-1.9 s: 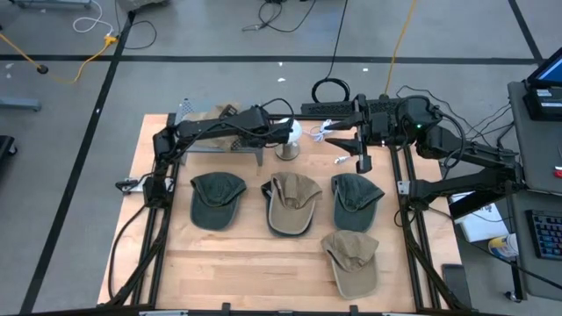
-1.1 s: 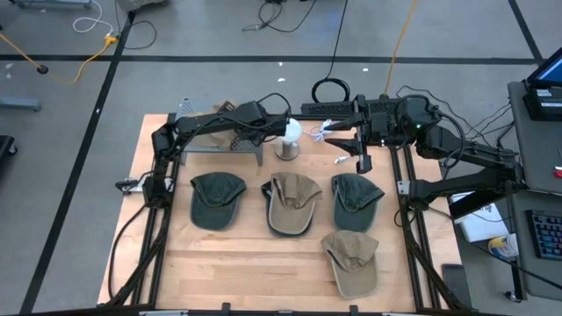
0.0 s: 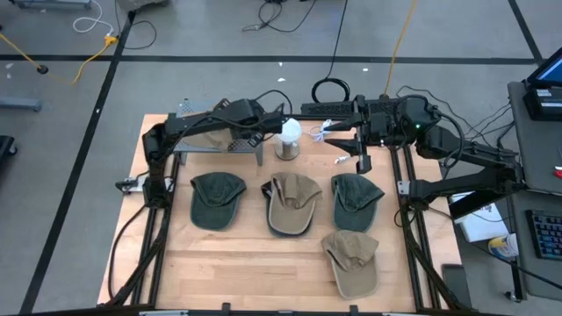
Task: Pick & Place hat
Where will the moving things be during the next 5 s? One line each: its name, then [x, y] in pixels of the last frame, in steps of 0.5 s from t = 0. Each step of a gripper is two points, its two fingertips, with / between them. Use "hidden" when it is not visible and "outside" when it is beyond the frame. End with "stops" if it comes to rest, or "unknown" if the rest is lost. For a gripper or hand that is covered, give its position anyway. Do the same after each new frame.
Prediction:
tan baseball cap: [212, 127] [210, 128] [210, 128] [203, 128] [197, 128] stops
robot's left gripper: [231, 117]/[236, 123] [217, 114]/[228, 119] [205, 119]/[215, 122] [194, 128]/[205, 132] [189, 123]/[200, 127] [187, 123]/[198, 126] [194, 119]/[206, 121] [243, 130]/[249, 136] [257, 157]/[260, 162] [257, 163]/[260, 169] [257, 163]/[260, 169]
robot's right gripper: [325, 139]/[324, 130] [325, 140]/[324, 130] [325, 140]/[324, 130] [325, 140]/[324, 130] [325, 140]/[324, 131] [324, 141]/[324, 131] [324, 140]/[324, 131] [325, 140]/[324, 132] [324, 164]/[323, 160] [342, 216]/[341, 215] [366, 252]/[372, 257]

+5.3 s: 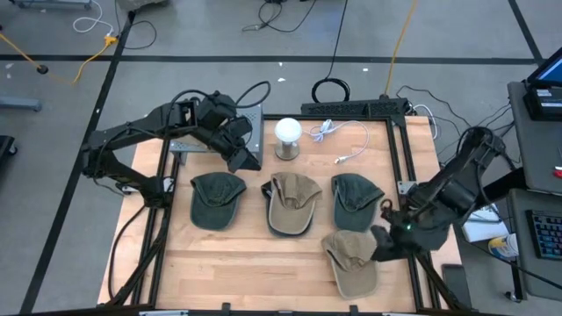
tan baseball cap: [351, 262] [351, 262] [351, 262] [351, 262] [351, 264] [346, 267] [339, 265] [330, 235] [320, 196] [305, 178] [293, 179]
robot's left gripper: [258, 163]/[260, 169] [260, 163]/[262, 170] [260, 163]/[262, 170] [260, 163]/[262, 170] [260, 163]/[262, 170] [260, 163]/[262, 170] [261, 162]/[261, 171] [260, 155]/[264, 161] [270, 145]/[274, 147] [268, 151]/[271, 148] [267, 151]/[270, 149]
robot's right gripper: [373, 260]/[379, 262] [385, 255]/[389, 254] [381, 261]/[386, 260] [375, 266]/[383, 265] [368, 277]/[377, 275] [369, 283]/[371, 283] [369, 281]/[369, 281] [348, 245]/[348, 245] [334, 210]/[334, 210] [326, 178]/[326, 178] [314, 183]/[314, 183]

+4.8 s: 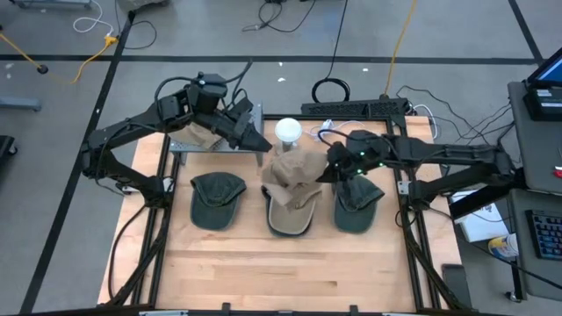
tan baseball cap: [294, 176] [292, 182] [291, 183] [291, 184] [281, 172] [257, 149] [227, 127] [209, 115] [201, 111] [198, 113] [195, 115]
robot's left gripper: [268, 150]/[271, 147] [265, 156]/[269, 156] [272, 172]/[276, 174] [274, 168]/[276, 168] [270, 161]/[271, 161] [250, 142]/[251, 142] [219, 112]/[221, 112] [197, 98]/[200, 98] [187, 88]/[189, 88] [166, 82]/[169, 82] [164, 85]/[167, 86]
robot's right gripper: [316, 179]/[316, 179] [312, 184]/[312, 184] [312, 184]/[312, 183] [312, 184]/[312, 184] [315, 186]/[314, 180] [323, 177]/[322, 169] [323, 175]/[322, 167] [323, 175]/[322, 167] [323, 172]/[321, 163] stops

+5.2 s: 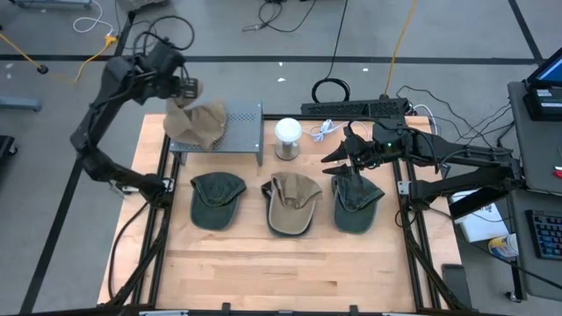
tan baseball cap: [193, 116] [193, 119] [193, 123] [193, 126] stops
robot's left gripper: [172, 86]/[175, 86] [188, 93]/[190, 94] [190, 101]/[192, 102] [203, 112]/[205, 112] [211, 123]/[213, 123] [210, 121]/[218, 122] [214, 108]/[223, 109] [235, 125]/[242, 127] [256, 140]/[261, 143] [268, 143]/[272, 146] [271, 147]/[274, 151]
robot's right gripper: [322, 171]/[321, 162] [323, 172]/[322, 164] [323, 172]/[322, 164] [323, 172]/[322, 164] [323, 172]/[322, 164] [323, 172]/[322, 164] [323, 172]/[322, 163] [322, 170]/[322, 162] [321, 156]/[325, 156] [319, 176]/[326, 179] [313, 203]/[319, 208]

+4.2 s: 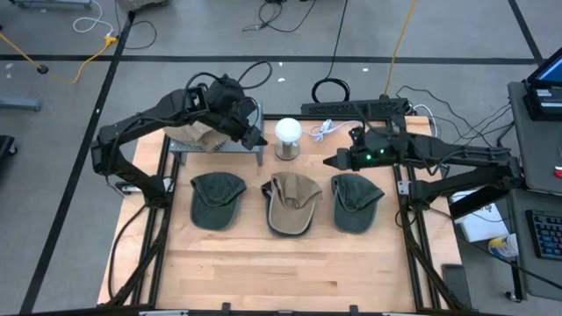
robot's left gripper: [263, 140]/[267, 144] [270, 144]/[273, 148] [271, 149]/[273, 153] [271, 154]/[273, 158] stops
robot's right gripper: [323, 162]/[328, 162] [318, 188]/[323, 192] [309, 210]/[314, 215] [308, 215]/[314, 221] [307, 210]/[313, 215] [307, 205]/[314, 210] [306, 206]/[312, 210] [310, 209]/[310, 209] [308, 208]/[308, 208] [314, 196]/[314, 196] [328, 184]/[328, 184]

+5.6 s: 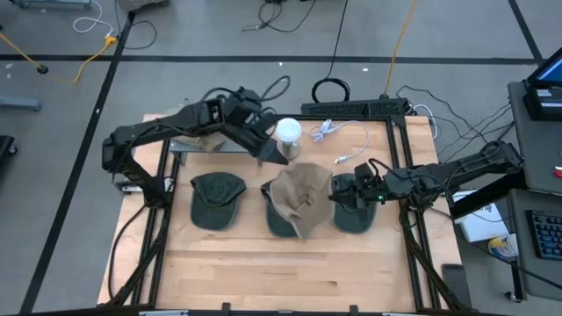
tan baseball cap: [302, 197] [303, 199] [304, 199] [298, 190] [280, 166] [258, 141] [232, 115] [204, 93] [181, 79] [181, 95] [172, 84]
robot's left gripper: [285, 162]/[288, 163] [286, 178]/[289, 180] [284, 179]/[286, 180] [286, 174]/[286, 174] [274, 158]/[275, 158] [258, 136]/[259, 137] [228, 101]/[228, 101] [192, 60]/[193, 60] [175, 65]/[177, 66] [165, 72]/[166, 72] [154, 67]/[156, 67]
robot's right gripper: [329, 196]/[329, 196] [330, 197]/[330, 196] [331, 195]/[331, 195] [332, 201]/[332, 200] [337, 202]/[337, 200] [338, 193]/[338, 191] [337, 191]/[337, 189] [337, 188]/[337, 186] stops

